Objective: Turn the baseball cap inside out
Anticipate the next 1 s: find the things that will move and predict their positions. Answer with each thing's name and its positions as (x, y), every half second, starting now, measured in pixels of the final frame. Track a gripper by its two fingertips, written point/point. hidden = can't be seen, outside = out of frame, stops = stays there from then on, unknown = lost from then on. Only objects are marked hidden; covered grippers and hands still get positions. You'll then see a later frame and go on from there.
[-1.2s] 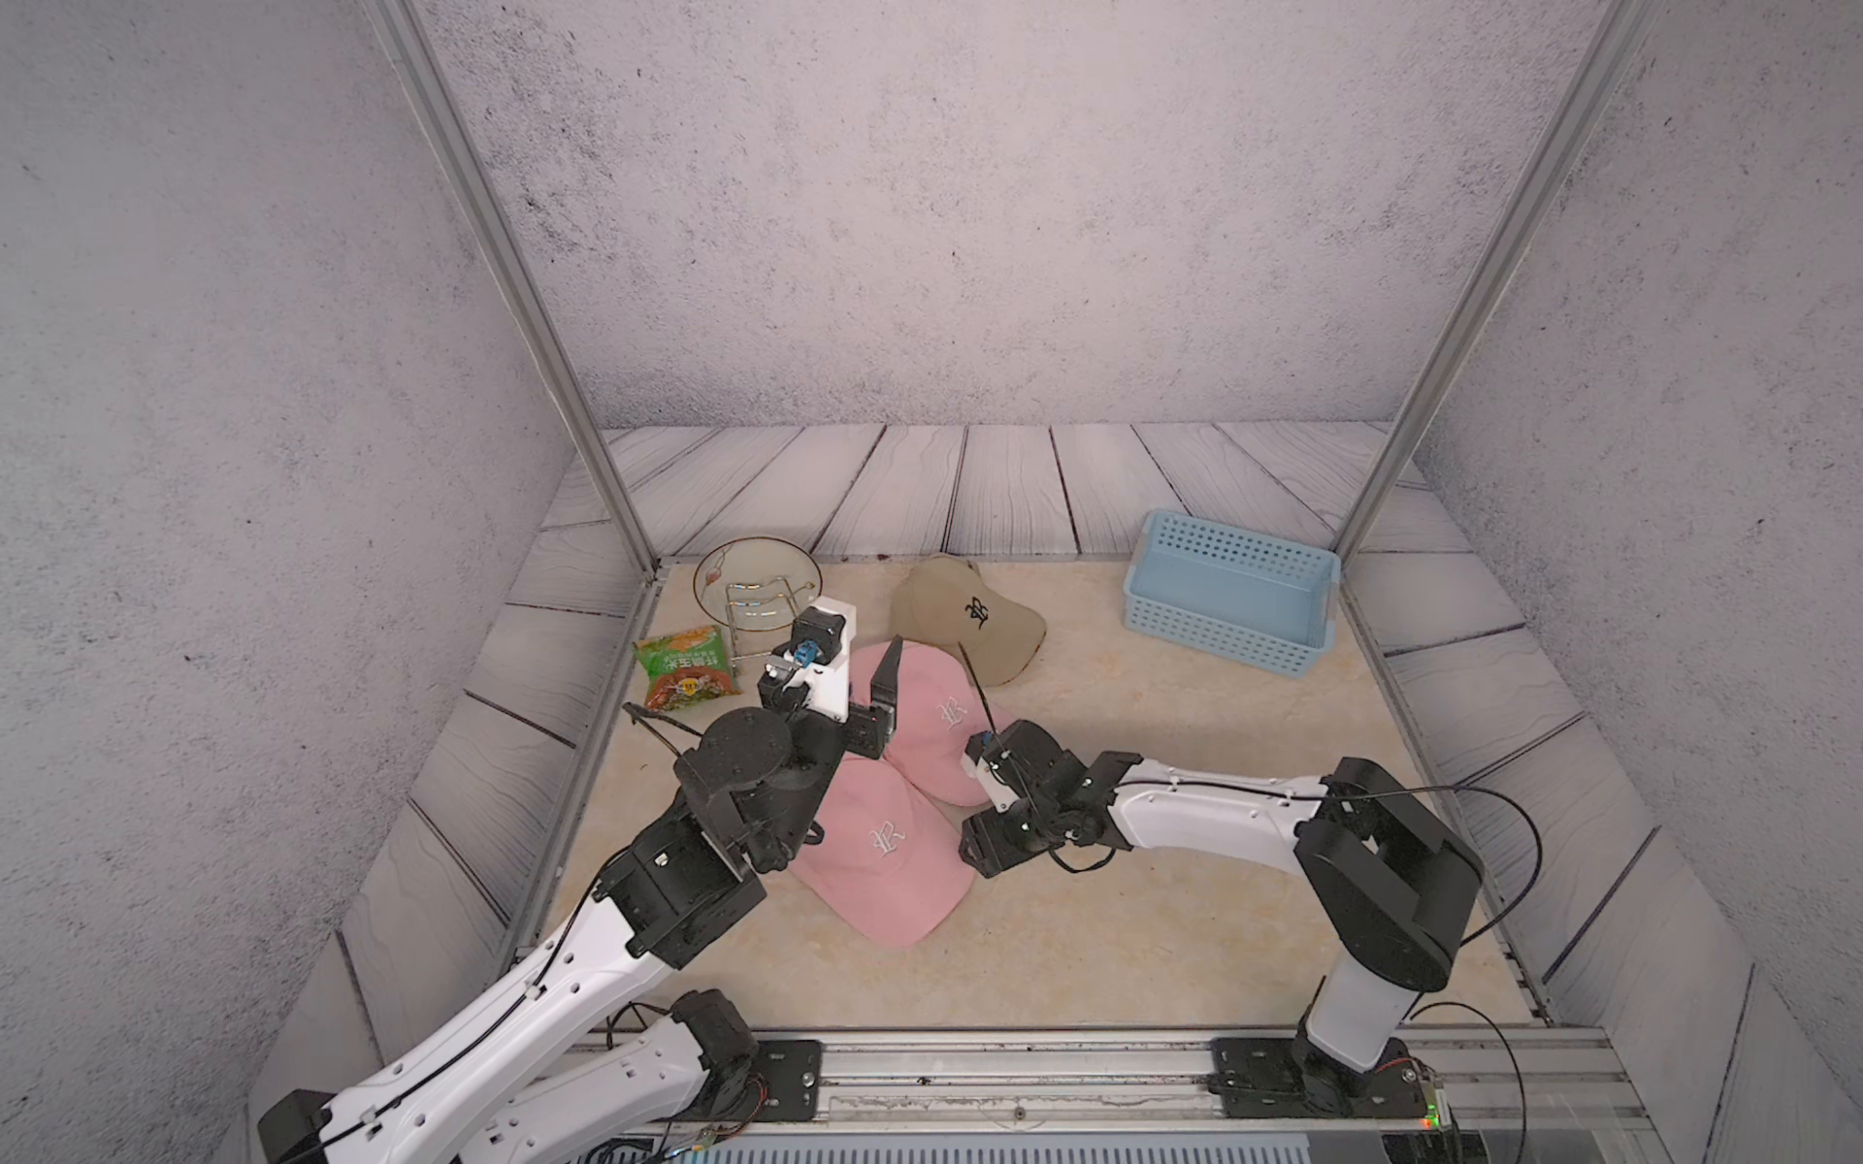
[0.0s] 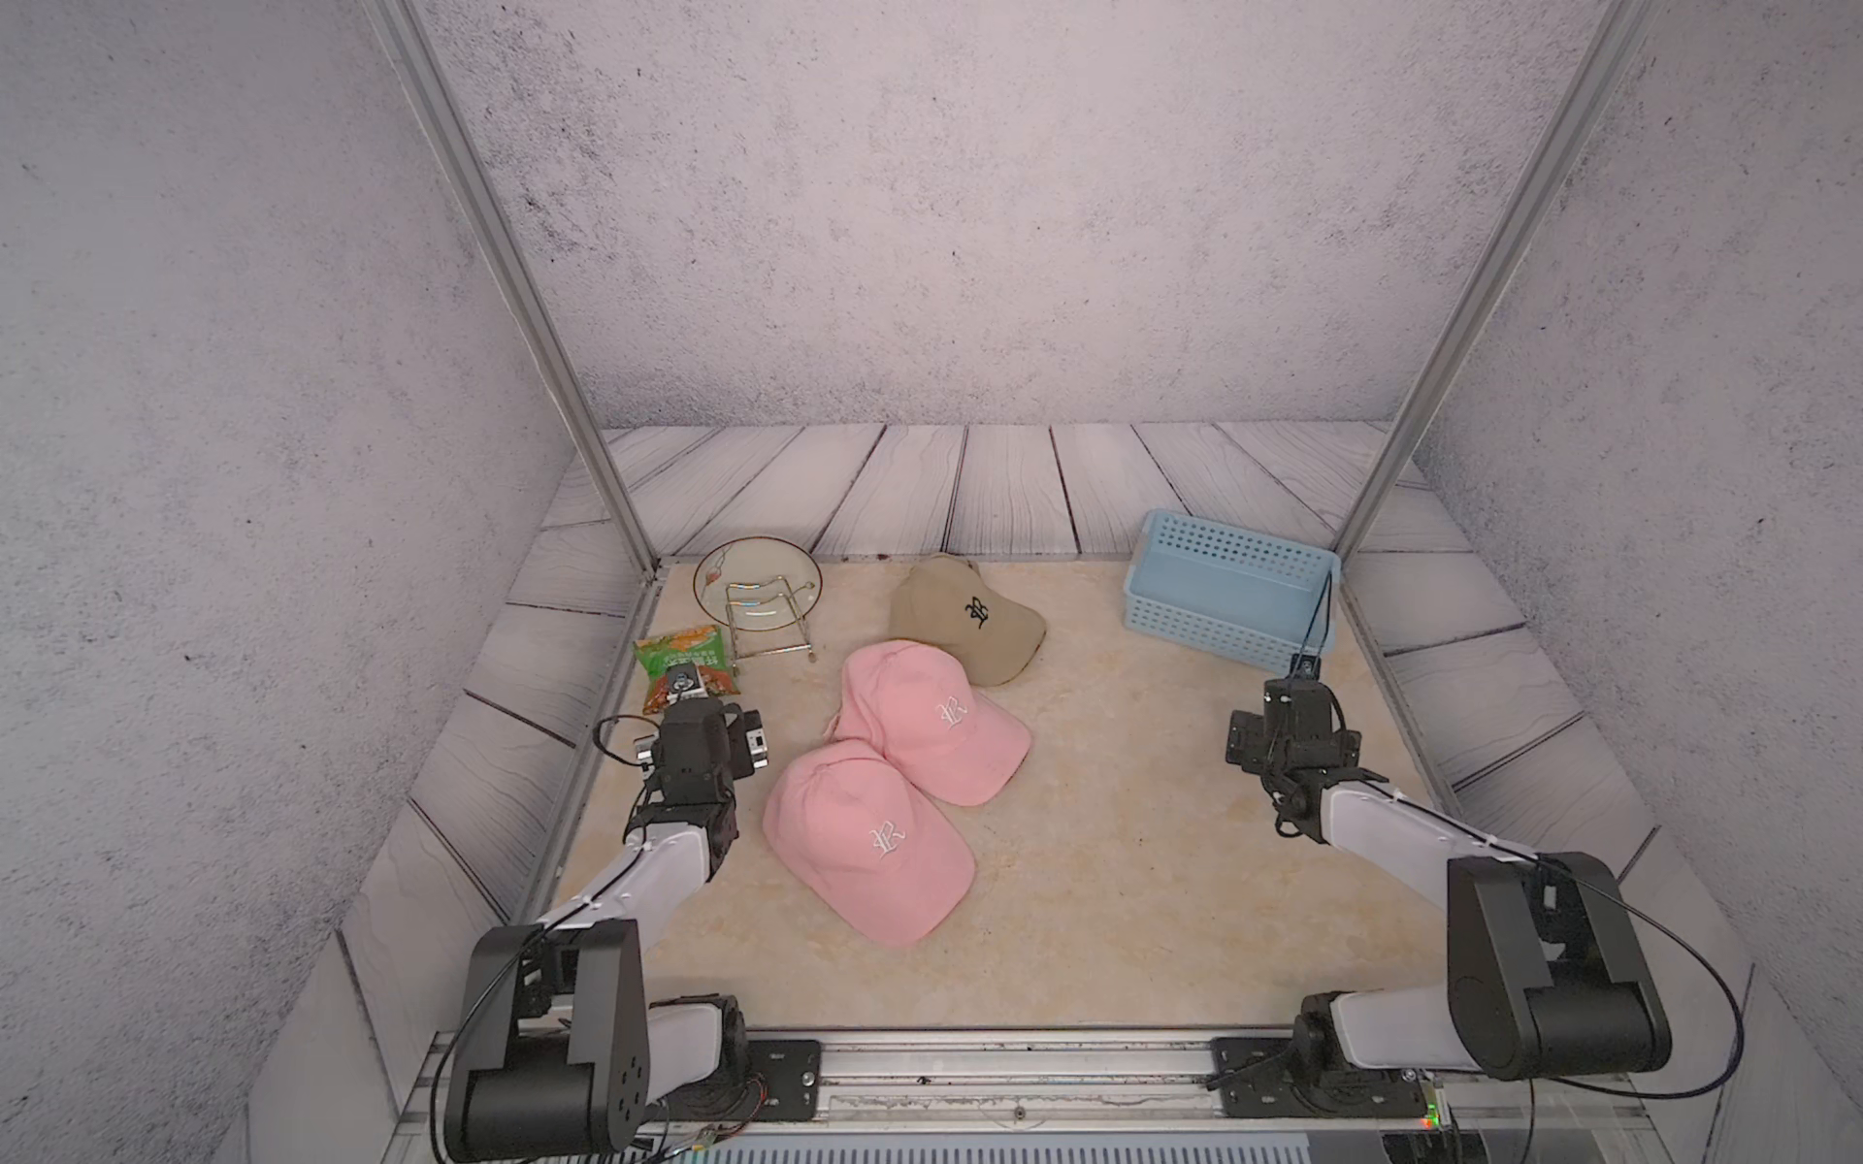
robot's left gripper: (664, 740)/(739, 720) (699, 729)/(769, 718) (707, 715)/(777, 708)

